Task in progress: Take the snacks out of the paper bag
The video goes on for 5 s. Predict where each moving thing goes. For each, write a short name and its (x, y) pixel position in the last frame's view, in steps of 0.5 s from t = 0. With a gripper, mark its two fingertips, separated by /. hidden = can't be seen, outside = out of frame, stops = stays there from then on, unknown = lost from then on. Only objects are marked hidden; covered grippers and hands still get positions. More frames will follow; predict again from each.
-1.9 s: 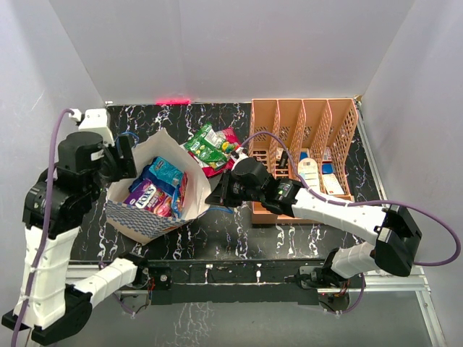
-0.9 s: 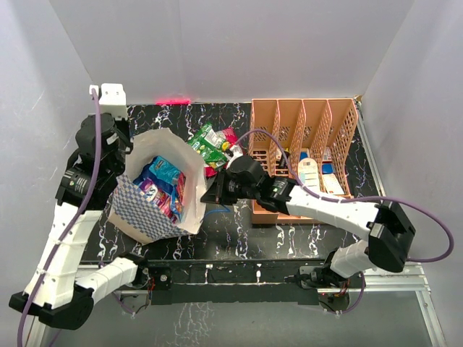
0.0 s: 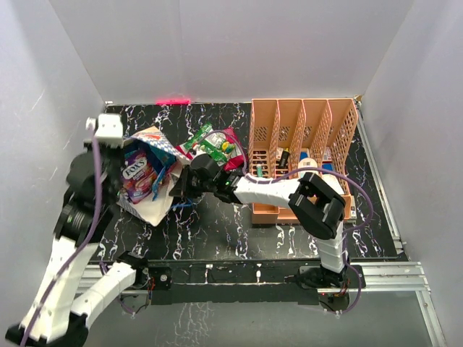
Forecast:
checkered paper bag: (145, 177) (146, 189) (146, 195) (145, 197) (144, 197) (144, 197) (144, 196) (143, 195) (143, 193) stops
purple Fox's candy packet: (137, 176) (137, 188) (137, 195) (137, 196) (137, 196) (137, 197) (137, 198) (137, 200) (137, 200) (150, 197) (183, 172)
blue snack bag: (150, 162) (150, 175) (150, 183) (149, 184) hidden hidden hidden (147, 181) stops
small red snack packet: (165, 173) (163, 183) (163, 188) (162, 190) hidden hidden hidden hidden hidden hidden hidden
small blue snack bar: (158, 184) (155, 193) (153, 199) (152, 201) (151, 202) (150, 204) (152, 206) (155, 208) (153, 209) (147, 203) (145, 202)
robot's left gripper: (110, 136)/(110, 136) (127, 174)/(127, 174) (133, 181)/(133, 181) (134, 181)/(134, 181) (137, 181)/(137, 181) (139, 182)/(139, 182) (140, 184)/(140, 184) (134, 184)/(134, 184) (128, 181)/(128, 181) stops
robot's right gripper: (170, 194)/(171, 194) (185, 218)/(194, 217) (200, 214)/(208, 199) (156, 223)/(156, 200) (134, 196)/(150, 177) (124, 180)/(145, 167) (125, 178)/(136, 172) (136, 181)/(136, 181) (139, 184)/(140, 184) (154, 181)/(154, 180) (197, 165)/(197, 165)

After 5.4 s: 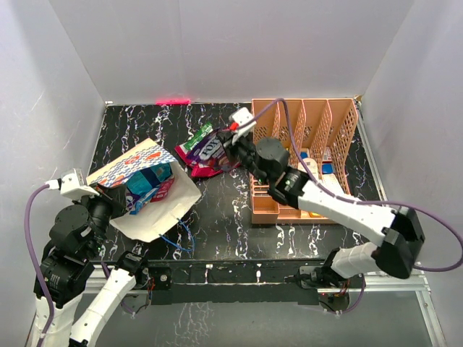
purple Fox's candy packet: (210, 151) (200, 148) (196, 148) (196, 147) (196, 147) (198, 147) stops
robot's left gripper: (124, 184)/(124, 184) (124, 184)/(124, 184) (124, 184)/(124, 184) (125, 182)/(125, 182) (126, 182)/(126, 182) (126, 183)/(126, 183) (129, 183)/(129, 183) (133, 183)/(133, 183) (134, 183)/(134, 183) stops
robot's right gripper: (217, 134)/(217, 133) (202, 132)/(202, 132) (200, 122)/(200, 122) (203, 127)/(203, 127) (202, 129)/(203, 128) (198, 129)/(215, 119) (194, 219)/(200, 196) (168, 223)/(168, 197) (134, 201)/(139, 180) (128, 182)/(137, 160) (127, 172)/(133, 161)

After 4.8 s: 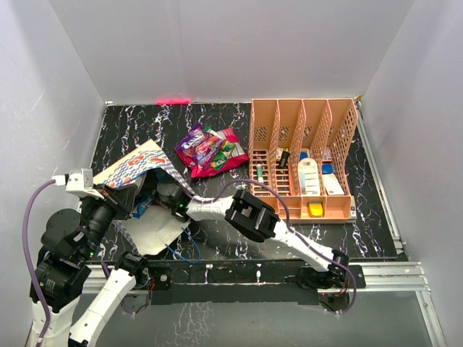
checkered paper bag: (144, 197) (144, 197) (150, 203) (153, 207) (152, 210) (150, 210) (148, 207) (148, 203) stops
blue snack bag: (145, 186) (146, 186) (152, 188) (156, 191) (152, 196) (145, 199) (149, 203) (166, 186) (184, 142) (201, 114) (203, 124)
purple berry candy packet: hidden (133, 205) (138, 212) (141, 218) (137, 222) (126, 223) (127, 218) (130, 214) stops
small red snack packet: hidden (163, 197) (167, 203) (170, 208) (170, 211) (165, 213) (164, 213) hidden (165, 208) stops
small blue snack bar: (143, 207) (145, 207) (152, 214) (156, 221) (157, 226) (150, 226) hidden hidden (145, 221) stops
robot's left gripper: (137, 184)/(137, 184) (134, 185)/(134, 185) (128, 184)/(128, 184) (130, 183)/(130, 183) (125, 176)/(125, 176) (119, 179)/(119, 179) (117, 179)/(117, 179) (113, 180)/(113, 180) stops
robot's right gripper: (122, 177)/(133, 158) (132, 169)/(133, 167) (141, 181)/(142, 180) (140, 185)/(140, 184) (142, 193)/(142, 192) (132, 192)/(132, 192) (136, 190)/(137, 190) (163, 182)/(163, 181) (168, 114)/(169, 113) (199, 105)/(199, 105) (208, 118)/(208, 117)

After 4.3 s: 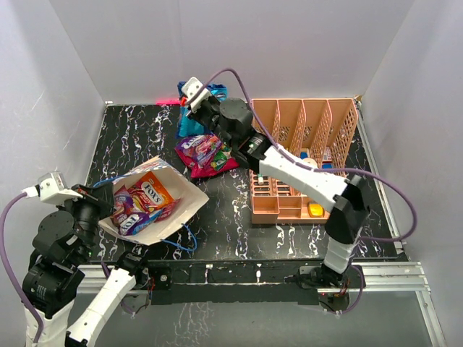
blue snack bag: (200, 111) (202, 120) (205, 130) (206, 139) (205, 140) (207, 140) (209, 137) stops
orange Fox's candy packet: (150, 192) (150, 192) (150, 192) (150, 192) (150, 192) (150, 192) (150, 193) (150, 191) (148, 187) (147, 182) (148, 183)
small red snack packet: (165, 209) (165, 209) (165, 209) (165, 209) (165, 209) (165, 209) (165, 209) (164, 207) (163, 203) (162, 199) (163, 198)
small blue snack bar: (145, 220) (145, 220) (145, 220) (145, 220) (145, 220) (145, 221) (146, 221) (146, 220) (146, 215) (146, 210) (147, 208)
robot's left gripper: (110, 182)/(110, 182) (111, 181)/(111, 181) (112, 180)/(112, 180) (112, 179)/(112, 179) (113, 179)/(113, 179) (117, 177)/(117, 177) (127, 162)/(127, 162) (119, 133)/(119, 133) (118, 102)/(118, 102) (117, 108)/(117, 108) (137, 176)/(137, 176)
robot's right gripper: (189, 93)/(189, 93) (208, 121)/(209, 120) (201, 118)/(202, 118) (194, 126)/(195, 125) (192, 130)/(195, 127) (190, 135)/(203, 122) (188, 168)/(202, 148) (184, 171)/(200, 161) (172, 172)/(191, 167) (152, 169)/(171, 163) (181, 196)/(198, 181)

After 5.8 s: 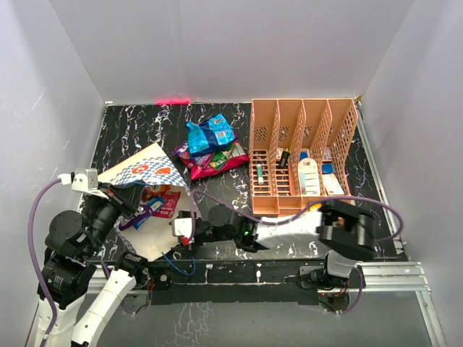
purple berry candy packet: (135, 213) (135, 214) (135, 214) (134, 209) (138, 205) (151, 205) (186, 210) (220, 214) (219, 200) stops
robot's left gripper: (145, 181)/(145, 181) (144, 183)/(144, 183) (144, 184)/(144, 184) (136, 185)/(136, 185) (133, 186)/(133, 186) (135, 188)/(135, 188) (133, 190)/(133, 190) stops
robot's right gripper: (170, 246)/(169, 225) (136, 221)/(139, 204) (134, 217)/(137, 200) (130, 208)/(131, 207) (139, 204)/(139, 204) (157, 205)/(157, 204) (189, 219)/(189, 219) (228, 217)/(229, 216) (220, 200)/(220, 200) (225, 206)/(226, 204) (222, 212)/(228, 195)

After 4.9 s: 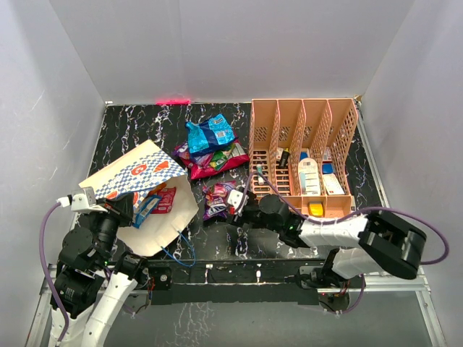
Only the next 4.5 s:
checkered paper bag: (141, 197) (141, 197) (140, 196) (136, 194) (132, 191) stops
small red snack packet: (163, 200) (163, 200) (163, 199) (161, 196) (159, 192) (160, 191) (159, 191) (158, 192) hidden hidden
small blue snack bar: (146, 210) (146, 210) (146, 210) hidden hidden (143, 223) (143, 223) hidden (150, 215) (152, 215)
robot's left gripper: (132, 191)/(132, 191) (132, 191)/(132, 191) (132, 191)/(132, 191) (132, 192)/(132, 192) (135, 192)/(135, 192) (134, 191)/(134, 191) (134, 184)/(134, 184) (135, 183)/(135, 183) (141, 182)/(141, 182) (146, 179)/(146, 179)
robot's right gripper: (224, 211)/(230, 196) (191, 233)/(193, 212) (145, 226)/(148, 210) (126, 213)/(137, 191) (124, 199)/(138, 179) (138, 207)/(149, 185) (141, 215)/(145, 191) (130, 204)/(124, 186) (133, 200)/(123, 185) (136, 207)/(123, 191)

